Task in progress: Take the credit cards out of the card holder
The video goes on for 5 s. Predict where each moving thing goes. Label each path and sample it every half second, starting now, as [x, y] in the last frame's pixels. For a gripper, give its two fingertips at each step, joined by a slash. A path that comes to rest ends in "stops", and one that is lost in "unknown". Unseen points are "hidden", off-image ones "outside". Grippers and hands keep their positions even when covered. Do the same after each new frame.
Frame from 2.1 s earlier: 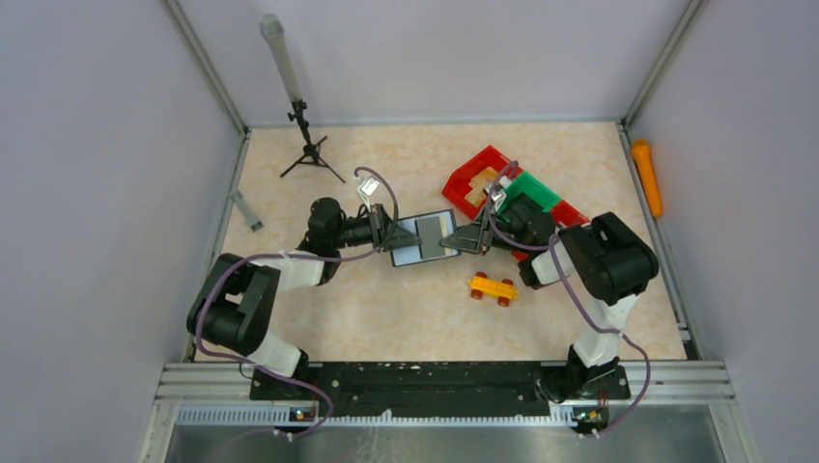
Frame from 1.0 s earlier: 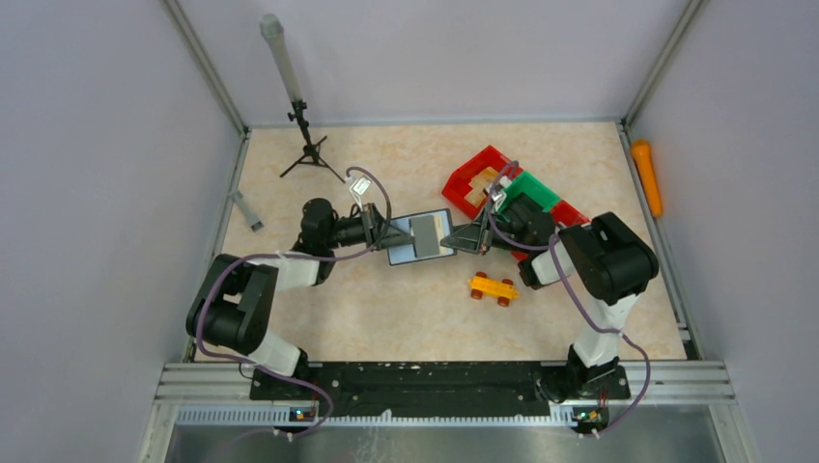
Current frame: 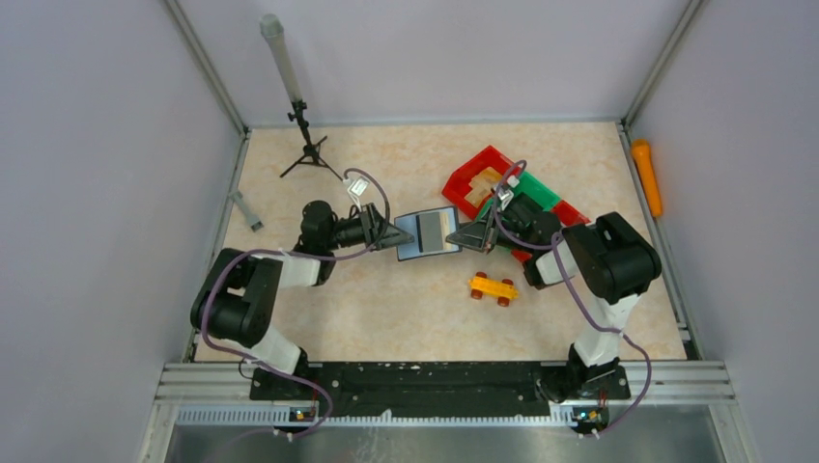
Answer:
card holder with blue sleeves: [427, 233] [427, 234] [427, 233] [428, 232] [430, 234] [428, 235] [431, 234] [431, 234] [416, 250] [413, 254] [418, 256]
black credit card: [429, 231] [429, 233] [424, 232] [422, 231] [421, 234] [420, 235] [415, 233] [398, 225] [392, 226] [388, 237] [393, 239]
robot's left gripper: [412, 237]/[414, 237] [420, 242]/[422, 242] [417, 241]/[417, 241] [411, 239]/[412, 238] [413, 239]/[414, 236] [414, 235]/[414, 235] [409, 233]/[409, 233] [390, 228]/[390, 228] [386, 228]/[386, 228] [382, 238]/[382, 238] [388, 240]/[388, 240]
robot's right gripper: [447, 237]/[447, 237] [445, 239]/[445, 239] [445, 238]/[445, 238] [448, 235]/[448, 235] [445, 238]/[445, 239] [445, 239]/[445, 240] [449, 237]/[449, 238] [451, 237]/[451, 237] [431, 252]/[431, 252] [429, 253]/[431, 254] [440, 233]/[458, 232]

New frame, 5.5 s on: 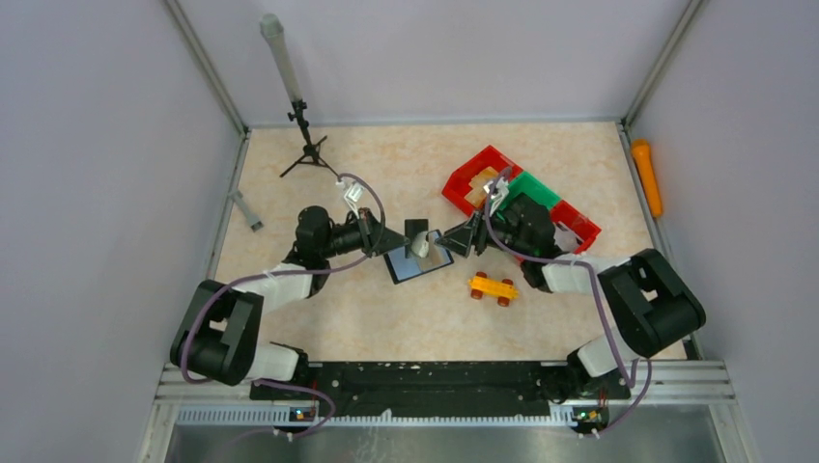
black credit card: [416, 237] [424, 240] [432, 237] [458, 208] hidden hidden hidden [522, 210] stops
robot's left gripper: [409, 239]/[409, 239] [416, 241]/[416, 241] [406, 238]/[414, 241] [366, 237]/[394, 236] [351, 241]/[379, 236] [350, 237]/[377, 232] [351, 243]/[379, 237] [357, 245]/[385, 239] [367, 257]/[393, 251] [373, 271]/[397, 265] [373, 264]/[396, 262]
robot's right gripper: [435, 240]/[443, 234] [430, 244]/[432, 238] [436, 242]/[436, 242] [472, 202]/[472, 202] [515, 199]/[515, 199] [521, 200]/[521, 199] [517, 195]/[519, 193] [513, 204]/[524, 190] [450, 211]/[479, 192] [444, 232]/[466, 228] [447, 239]/[462, 237]

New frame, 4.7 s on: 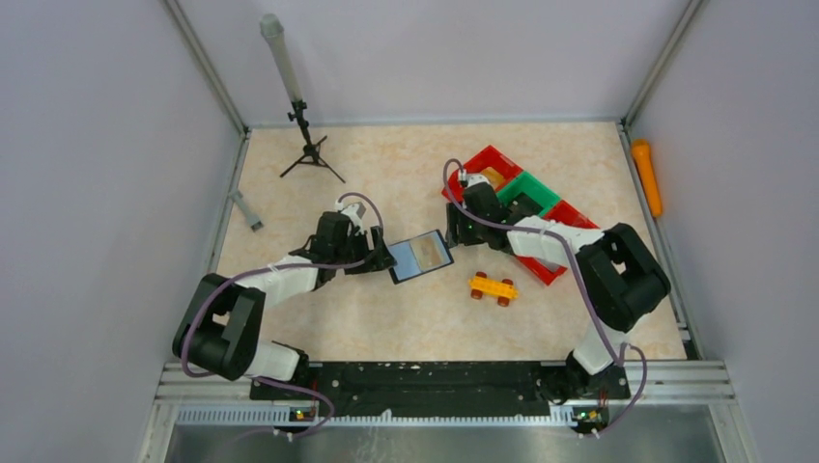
card holder with blue sleeves: [418, 256] [418, 256] [416, 256] [415, 258] [417, 262] [417, 265] [416, 266] [412, 268] [411, 270] stops
robot's left gripper: [373, 265]/[395, 262] [375, 264]/[397, 263] [378, 263]/[400, 263] [385, 260]/[397, 259] [387, 263]/[387, 263] [390, 261]/[390, 261] [388, 267]/[389, 267] [379, 261]/[385, 261] [390, 266]/[406, 271] [392, 271]/[407, 276] [394, 272]/[410, 277]
robot's right gripper: [448, 237]/[467, 234] [451, 237]/[456, 236] [448, 240]/[449, 240] [443, 245]/[443, 245] [448, 253]/[448, 253] [444, 253]/[459, 251] [441, 255]/[445, 254] [442, 258]/[443, 258] [436, 260]/[447, 258] [445, 266]/[452, 265] [441, 266]/[442, 266]

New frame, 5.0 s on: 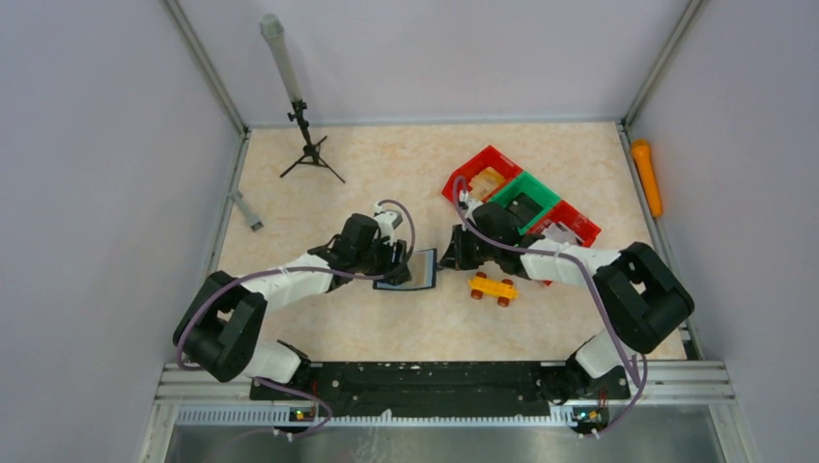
robot's right gripper: [440, 264]/[441, 264] [437, 263]/[438, 263] [434, 267]/[435, 266] [433, 265]/[433, 265] [434, 264]/[435, 264] [430, 264]/[441, 263] [435, 275]/[457, 273] [439, 282]/[457, 284] [444, 274]/[451, 275] [444, 268]/[445, 268] [437, 265]/[437, 265]

